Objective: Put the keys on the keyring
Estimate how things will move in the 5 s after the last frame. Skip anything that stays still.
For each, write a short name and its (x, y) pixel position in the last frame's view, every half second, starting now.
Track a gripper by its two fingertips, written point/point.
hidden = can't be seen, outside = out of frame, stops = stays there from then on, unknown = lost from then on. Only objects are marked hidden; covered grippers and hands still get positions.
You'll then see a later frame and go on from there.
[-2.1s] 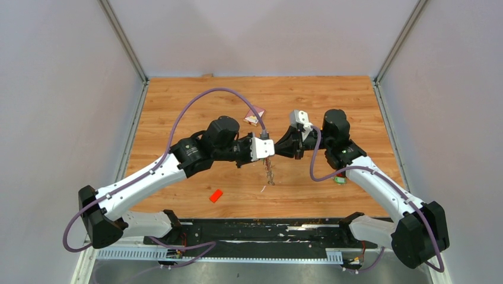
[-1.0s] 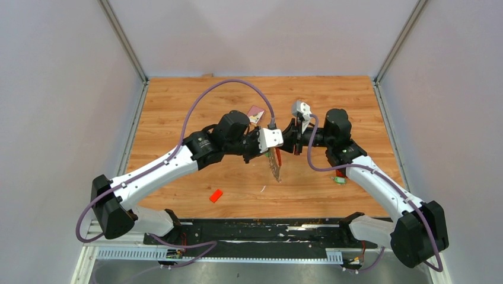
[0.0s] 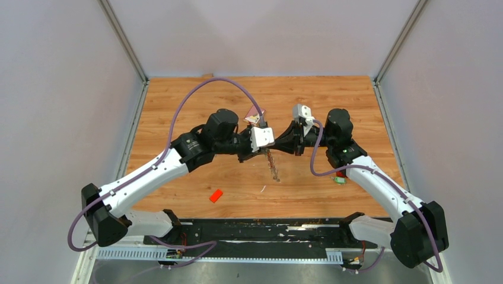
large metal keyring with keys: (272, 165) (272, 165) (267, 163) (262, 161) (263, 166) (264, 168) (266, 168) (269, 168) stops
robot's left gripper: (265, 146)/(266, 152) (267, 149)/(267, 151) (265, 149)/(265, 149) (257, 147)/(257, 147) (260, 152)/(260, 152) (263, 152)/(263, 152) (264, 152)/(264, 152) (264, 153)/(264, 153) (265, 154)/(265, 154) (258, 152)/(259, 158) (265, 150)/(265, 155)

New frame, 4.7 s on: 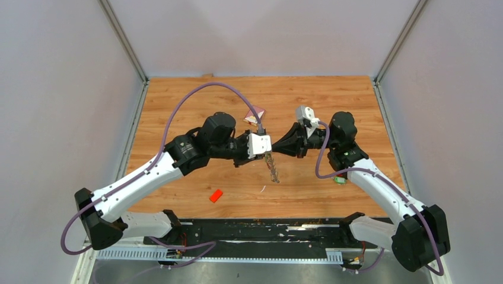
robot's left gripper: (262, 151)/(262, 157) (265, 149)/(266, 154) (264, 150)/(264, 152) (266, 151)/(266, 153) (267, 150)/(267, 152) (268, 153)/(268, 153) (270, 154)/(270, 154) (270, 151)/(270, 151) (270, 150)/(270, 151) (270, 150)/(270, 150) (266, 145)/(266, 145)

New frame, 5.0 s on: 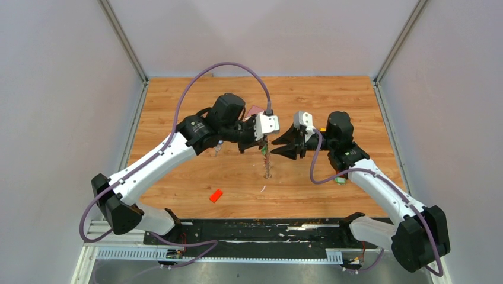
large metal keyring with keys: (266, 159) (264, 164) (268, 165) (269, 167) (267, 170) (269, 166) (271, 163) stops
robot's left gripper: (265, 144)/(265, 144) (260, 145)/(260, 145) (260, 149)/(260, 149) (263, 152)/(263, 152) (263, 152)/(263, 152) (264, 152)/(264, 152) (258, 147)/(259, 151) (261, 145)/(261, 151) (265, 150)/(265, 154) (266, 150)/(266, 152) (269, 151)/(269, 151)

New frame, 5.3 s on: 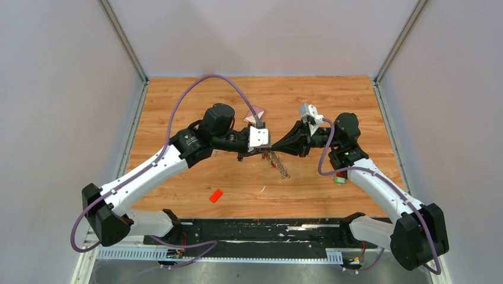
large metal keyring with keys: (276, 163) (277, 161) (275, 162) (274, 160) (269, 157) (264, 161) (258, 163) (265, 166) (266, 165) (267, 168) (266, 169)
robot's left gripper: (270, 152)/(270, 152) (269, 150)/(270, 151) (270, 149)/(270, 150) (270, 150)/(270, 150) (265, 145)/(265, 145) (262, 145)/(262, 145) (259, 150)/(259, 150) (262, 154)/(262, 154) stops
robot's right gripper: (270, 147)/(270, 147) (270, 147)/(270, 146) (270, 147)/(270, 146) (271, 148)/(271, 147) (271, 149)/(271, 144) (271, 149)/(271, 143) (269, 151)/(269, 144) (266, 156)/(265, 149) (266, 155)/(265, 151) (264, 156)/(264, 153) (264, 157)/(264, 156)

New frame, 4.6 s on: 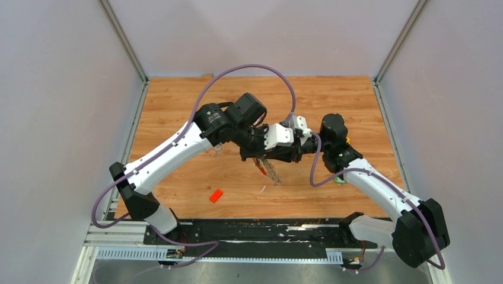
large metal keyring with keys: (267, 169) (266, 170) (267, 172) (269, 170) (270, 169) (270, 172) (273, 170) (274, 171) (271, 177) stops
robot's left gripper: (263, 158)/(263, 158) (262, 157)/(262, 157) (257, 147)/(257, 157) (264, 149)/(263, 155) (263, 154)/(263, 155) (264, 156)/(264, 156) (266, 156)/(266, 156) (267, 159)/(267, 159) (264, 164)/(264, 164) stops

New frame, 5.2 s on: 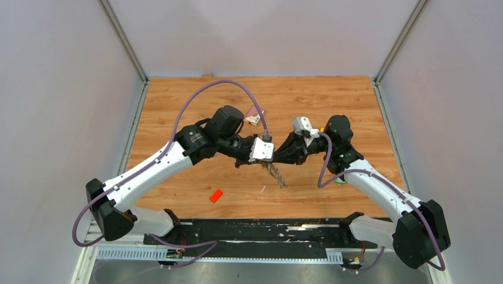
large metal keyring with keys: (274, 173) (270, 174) (268, 174) (270, 173) (270, 172) (268, 169) (263, 168) (263, 169) (263, 174) stops
robot's left gripper: (267, 163)/(267, 163) (265, 155)/(264, 160) (264, 154)/(263, 162) (266, 156)/(265, 163) (266, 157)/(266, 157) (266, 158)/(266, 158) (261, 149)/(261, 149) (260, 157)/(260, 157) (263, 159)/(263, 159) (263, 159)/(263, 159) (261, 154)/(261, 158)
robot's right gripper: (266, 161)/(266, 160) (265, 158)/(265, 158) (265, 158)/(265, 157) (266, 156)/(266, 155) (266, 156)/(266, 155) (267, 155)/(267, 154) (268, 158)/(268, 148) (267, 158)/(267, 149) (264, 159)/(264, 156) stops

